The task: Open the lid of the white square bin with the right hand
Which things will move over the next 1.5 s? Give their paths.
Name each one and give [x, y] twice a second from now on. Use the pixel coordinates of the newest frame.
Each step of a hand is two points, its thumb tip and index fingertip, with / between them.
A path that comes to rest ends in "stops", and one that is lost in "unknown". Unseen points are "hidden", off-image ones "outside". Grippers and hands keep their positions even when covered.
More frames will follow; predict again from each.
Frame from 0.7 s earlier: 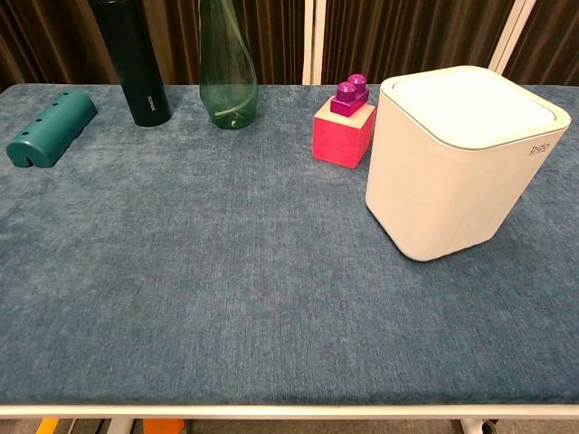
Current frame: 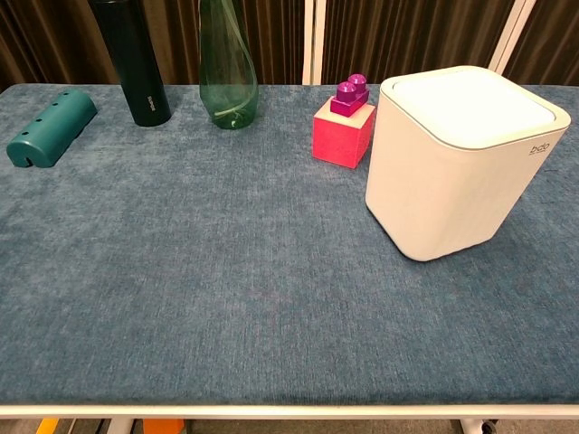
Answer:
white square bin with hinged lid: [460, 157] [460, 157] [456, 159] [456, 143]
black five-fingered robot hand: outside [565, 139]/[497, 99] [539, 153]/[484, 122] outside

